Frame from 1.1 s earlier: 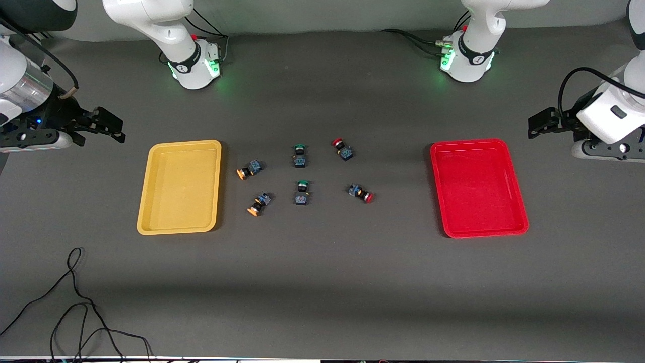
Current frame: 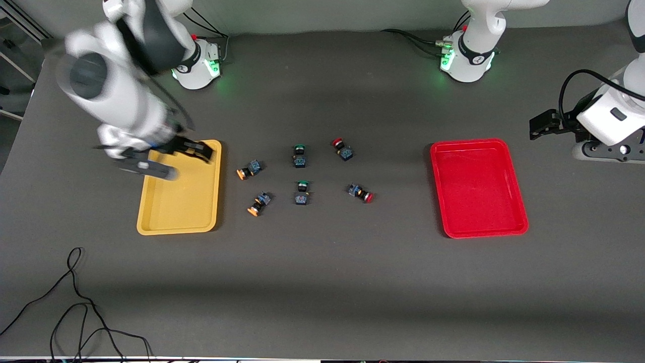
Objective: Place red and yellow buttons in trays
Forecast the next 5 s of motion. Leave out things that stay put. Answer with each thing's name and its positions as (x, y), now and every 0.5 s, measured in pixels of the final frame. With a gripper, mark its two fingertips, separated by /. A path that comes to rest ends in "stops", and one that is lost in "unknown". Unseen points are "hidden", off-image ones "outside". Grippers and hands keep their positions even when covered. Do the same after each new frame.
yellow push button: (249, 169) (249, 169) (249, 169) (248, 170) (245, 167) (210, 155) (192, 159) (185, 169) (182, 176) stops
red push button: (343, 149) (343, 149) (343, 149) hidden hidden hidden hidden hidden hidden (453, 178) (453, 178)
robot's left gripper: (533, 136)/(575, 138) (480, 138)/(518, 138) (371, 130)/(403, 122) (342, 140)/(370, 129) (336, 160)/(360, 149) (334, 161)/(355, 149) (338, 157)/(350, 150) (354, 162)/(364, 157) (430, 169)/(442, 168) (448, 182)/(459, 181) (454, 183)/(483, 181)
robot's right gripper: (179, 153)/(210, 161) (228, 155)/(250, 168) (239, 161)/(258, 175) (243, 166)/(257, 175) (246, 166)/(255, 172) (215, 149)/(224, 155) (168, 156)/(178, 161) (176, 173)/(185, 176) (178, 176)/(189, 180) (166, 177)/(188, 185) (175, 172)/(198, 185)

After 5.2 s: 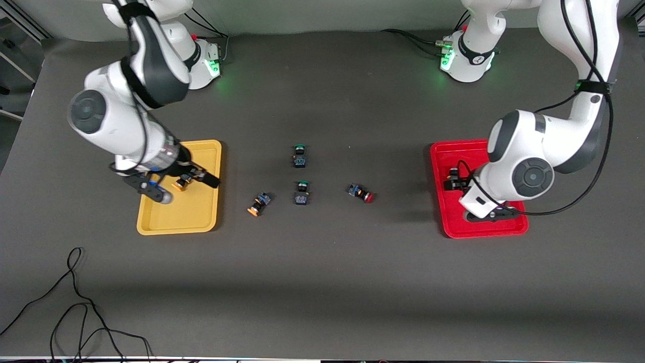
yellow push button: (259, 205) (259, 205) (259, 205) (259, 205) (258, 207) (216, 205) (187, 204) (189, 204) stops
red push button: (361, 193) (361, 193) (361, 193) hidden hidden hidden (489, 186) stops
robot's left gripper: (451, 185)/(482, 182) (386, 194)/(409, 177) (353, 196)/(368, 175) (355, 198)/(366, 182) (368, 202)/(374, 195) (429, 192)/(438, 188) (493, 191)/(503, 190) (487, 188)/(506, 187) (509, 183)/(542, 182) (532, 149)/(572, 150) (530, 141)/(572, 143)
robot's right gripper: (193, 171)/(217, 185) (237, 186)/(260, 200) (248, 195)/(269, 209) (251, 196)/(269, 207) (257, 200)/(264, 205) (231, 196)/(239, 201) (181, 201)/(189, 205) (188, 199)/(195, 203) (186, 199)/(198, 206) (159, 187)/(183, 196) (99, 145)/(129, 147)

